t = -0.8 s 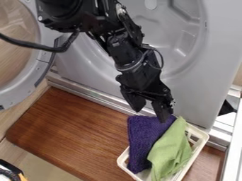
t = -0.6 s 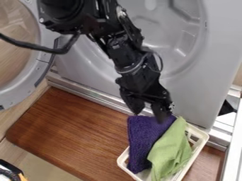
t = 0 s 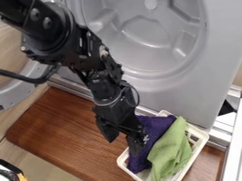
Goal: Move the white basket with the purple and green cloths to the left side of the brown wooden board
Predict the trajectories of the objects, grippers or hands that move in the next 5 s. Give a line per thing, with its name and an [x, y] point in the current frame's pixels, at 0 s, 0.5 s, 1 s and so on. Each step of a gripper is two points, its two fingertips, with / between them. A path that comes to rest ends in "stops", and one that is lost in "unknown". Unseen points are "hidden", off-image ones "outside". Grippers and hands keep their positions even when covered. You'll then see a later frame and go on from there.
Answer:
white basket: [163, 152] [163, 152] [169, 152] [171, 155] [158, 148] [138, 134] [106, 116] [89, 116] [88, 122] [85, 121] [84, 121]
purple cloth: [146, 139] [147, 140] [154, 141] [157, 143] [145, 135] [124, 121] [94, 105] [78, 106] [77, 112] [74, 114] [74, 115]
green cloth: [171, 151] [171, 151] [178, 152] [180, 155] [168, 146] [148, 129] [115, 111] [98, 113] [97, 119] stops
black robot gripper: [110, 142]/[135, 155] [122, 147]/[146, 162] [133, 150]/[149, 163] [137, 152]/[149, 163] [123, 145]/[136, 155] [101, 132]/[115, 142] [71, 115]/[85, 124] [57, 113]/[72, 122] [53, 117]/[75, 126] [53, 118]/[78, 126] [53, 116]/[78, 125]

